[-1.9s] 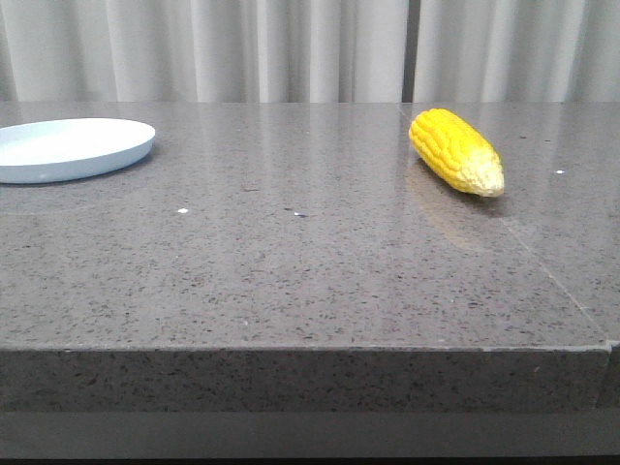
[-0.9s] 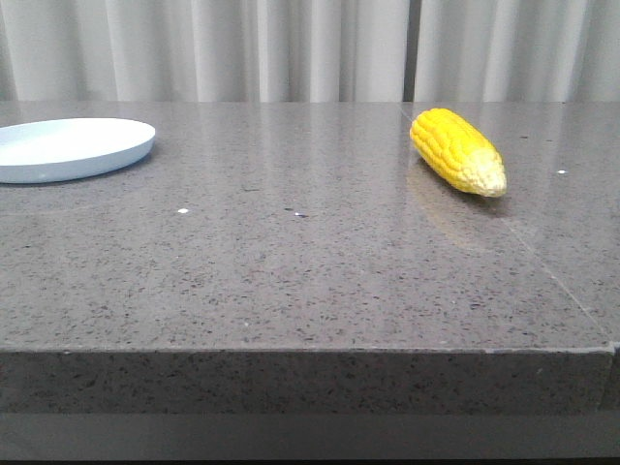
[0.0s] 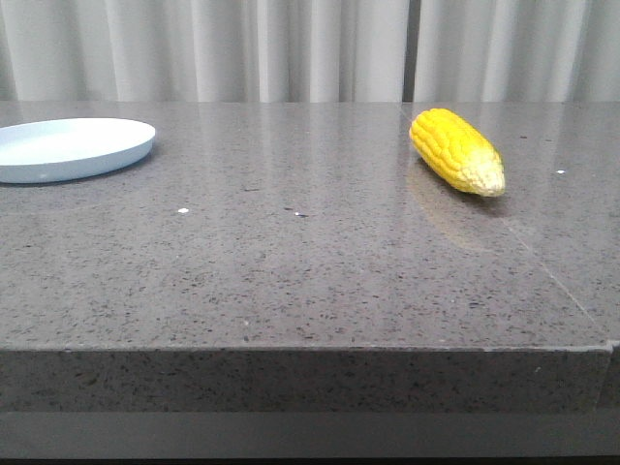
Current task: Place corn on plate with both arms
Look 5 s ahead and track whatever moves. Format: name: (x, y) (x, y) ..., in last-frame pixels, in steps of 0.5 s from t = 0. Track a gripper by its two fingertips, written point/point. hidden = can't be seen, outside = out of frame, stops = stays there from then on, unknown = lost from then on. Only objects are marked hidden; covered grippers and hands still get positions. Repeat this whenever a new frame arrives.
light blue plate: (60, 149) (60, 149) (60, 149) (60, 149) (60, 149) (63, 147) (121, 97) (196, 73) (285, 113) (292, 147) (295, 165)
left gripper: outside outside outside outside outside (8, 148)/(2, 154) (54, 86)/(45, 89) (120, 52)/(108, 53) (210, 88)/(193, 89) (226, 119)/(195, 124) outside

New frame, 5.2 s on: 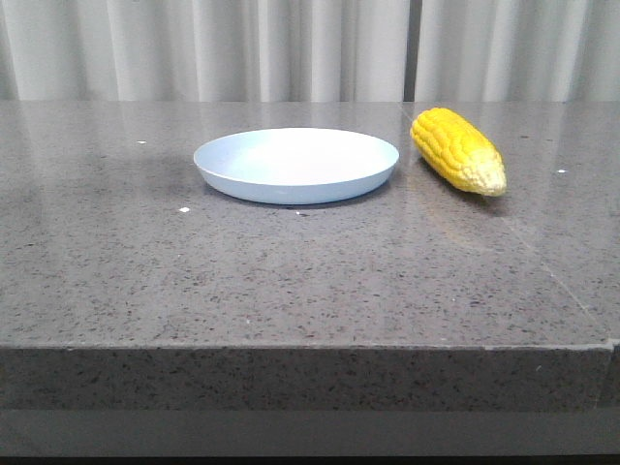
yellow corn cob: (456, 152) (456, 152) (456, 152) (456, 152) (456, 152) (463, 153) (466, 89) (461, 18) (286, 94) (287, 113) (289, 140)
right gripper: outside outside outside outside (448, 109)/(525, 102) (429, 163)/(492, 147) (428, 114)/(480, 91) (420, 44)/(472, 21) (258, 120)/(307, 100) (254, 127)/(308, 113) (249, 138)/(309, 132)

